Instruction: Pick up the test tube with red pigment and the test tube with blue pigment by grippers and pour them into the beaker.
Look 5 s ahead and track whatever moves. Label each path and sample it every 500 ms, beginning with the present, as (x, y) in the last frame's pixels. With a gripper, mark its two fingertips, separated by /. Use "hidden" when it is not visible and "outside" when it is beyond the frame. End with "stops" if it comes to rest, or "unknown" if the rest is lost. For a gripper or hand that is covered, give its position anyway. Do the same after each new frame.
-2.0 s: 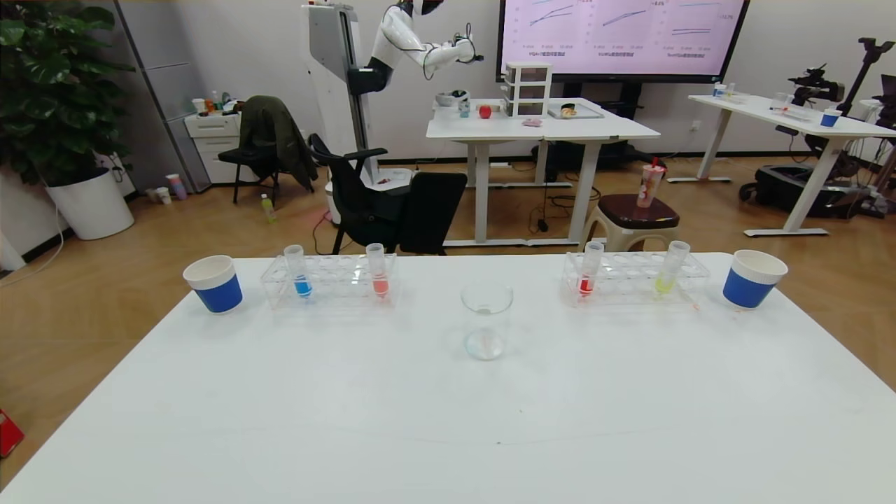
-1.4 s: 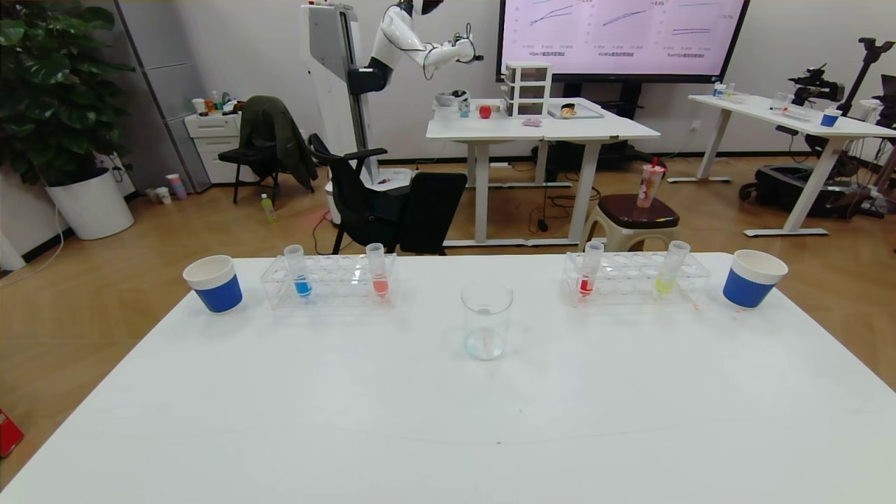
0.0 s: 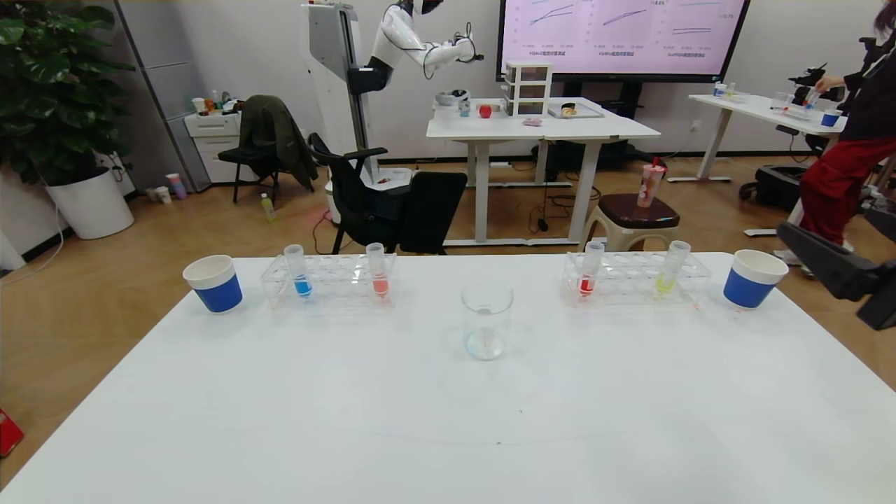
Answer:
test tube with red pigment: (589, 270) (589, 270) (589, 270) (589, 270) (589, 270) (590, 270) (579, 255) (562, 231) (545, 208) (531, 204) (519, 208)
robot's right gripper: (796, 219)/(880, 212) (646, 248)/(708, 242) (604, 257)/(660, 250) (581, 254)/(635, 252) (571, 243)/(621, 242) (586, 243)/(596, 242) (584, 236)/(597, 236) (591, 193)/(605, 192) (543, 179)/(557, 173) (507, 201)/(517, 186) (500, 215)/(507, 199)

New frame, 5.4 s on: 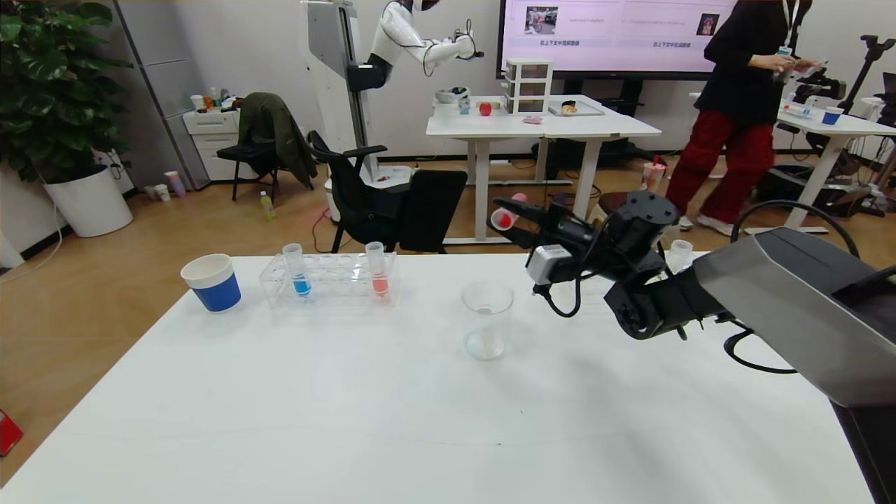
test tube with red pigment: (510, 211) (501, 226) (501, 230) (503, 222) (505, 214) (536, 196) (603, 195) (703, 198) (790, 203) (794, 232) (772, 259)
robot's right gripper: (489, 212)/(495, 196) (482, 228)/(486, 214) (482, 232)/(485, 219) (483, 235)/(486, 224) (480, 239)/(483, 228) (508, 166)/(522, 154) (589, 181)/(604, 179) (678, 171)/(695, 170) (801, 164)/(821, 165) (789, 201)/(807, 202) (769, 232)/(785, 234)

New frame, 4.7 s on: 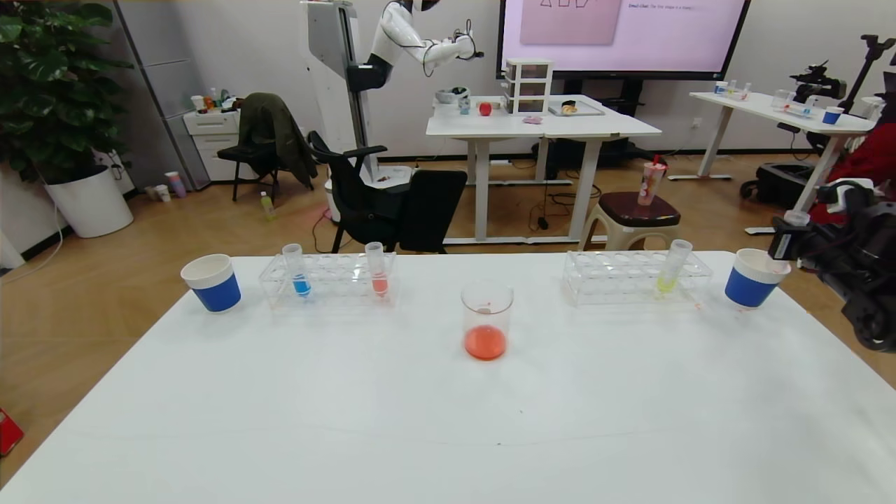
test tube with red pigment: (784, 242) (767, 266) (757, 269) (756, 269) (755, 269) (754, 269) (749, 269) stops
robot's left gripper: outside outside outside outside outside outside outside outside outside outside outside/(66, 491)
robot's right gripper: (780, 214)/(797, 215) (761, 236)/(784, 239) (737, 225)/(798, 231) (667, 180)/(728, 179) (757, 108)/(842, 108) outside outside outside outside stops

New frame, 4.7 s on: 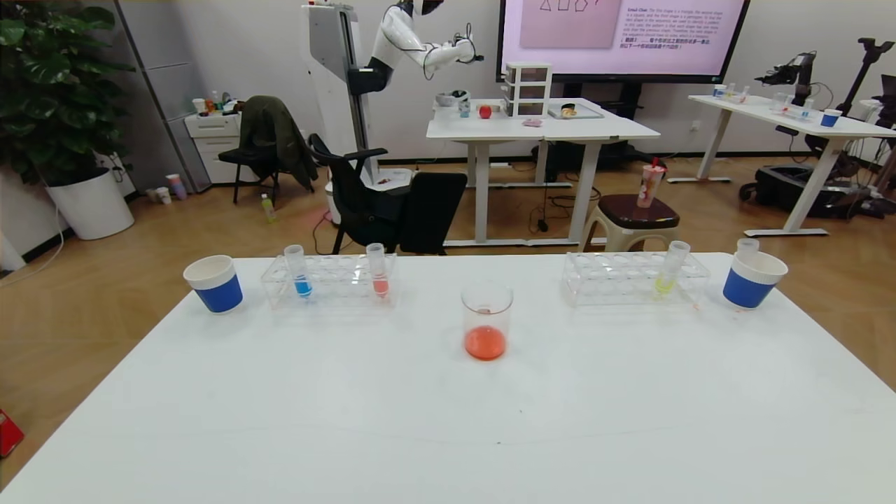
test tube with blue pigment: (298, 273) (298, 273) (298, 273) (298, 273) (298, 273) (298, 273) (299, 272) (296, 261) (318, 238) (367, 212) (415, 186)
robot's left gripper: outside outside/(82, 399) (148, 236)/(232, 242) (246, 259)/(305, 261) (269, 261)/(323, 261) (274, 247)/(326, 245) (296, 247)/(313, 247) (296, 243)/(311, 243) (290, 203)/(306, 203) (334, 166)/(351, 167) (431, 140)/(448, 150)

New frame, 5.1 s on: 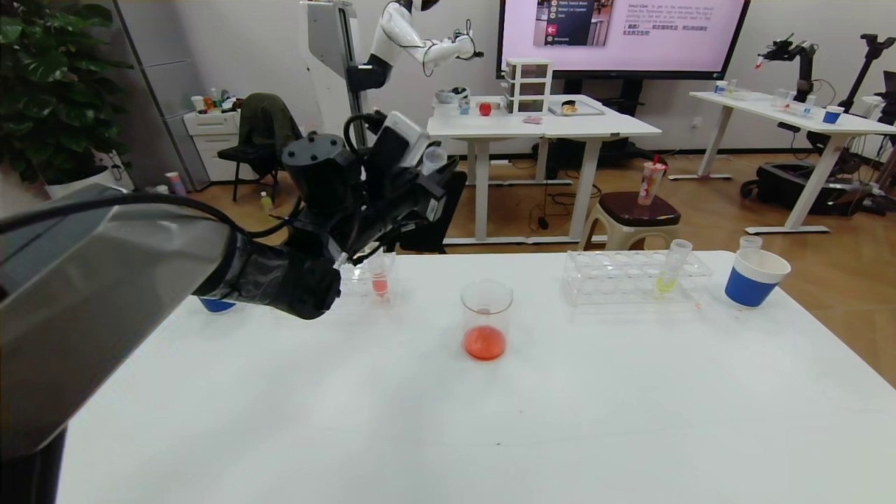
test tube with blue pigment: (421, 182) (443, 213) (462, 235) (471, 246) (469, 254) (467, 256) (465, 258) (462, 260) (465, 255) (448, 237) (423, 214)
robot's left gripper: (441, 144)/(457, 155) (478, 180)/(489, 196) (498, 213)/(503, 231) (510, 226)/(513, 243) (508, 238)/(508, 253) (506, 245)/(505, 260) (504, 245)/(503, 259) (503, 248)/(500, 262) (505, 246)/(503, 261) (481, 184)/(489, 201) (431, 164)/(450, 168)

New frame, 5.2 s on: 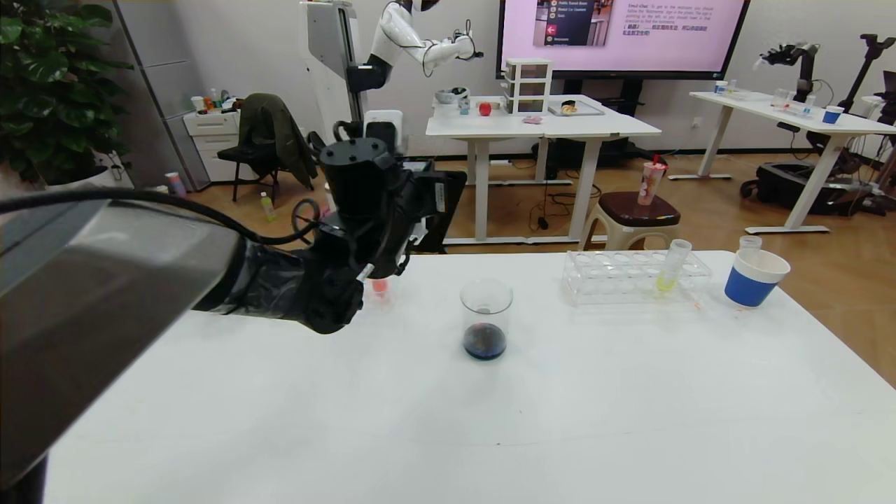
test tube with blue pigment: (413, 204) (320, 205) (209, 199) (200, 221) (199, 240) (205, 256) (210, 268) (213, 276) stops
robot's left gripper: (415, 163)/(434, 164) (326, 162)/(345, 161) (211, 161)/(229, 159) (197, 187)/(214, 185) (193, 208)/(209, 205) (200, 223)/(215, 220) (197, 231)/(225, 226) (184, 230)/(238, 220) (231, 180)/(287, 174) (198, 127)/(273, 130) outside/(115, 101)

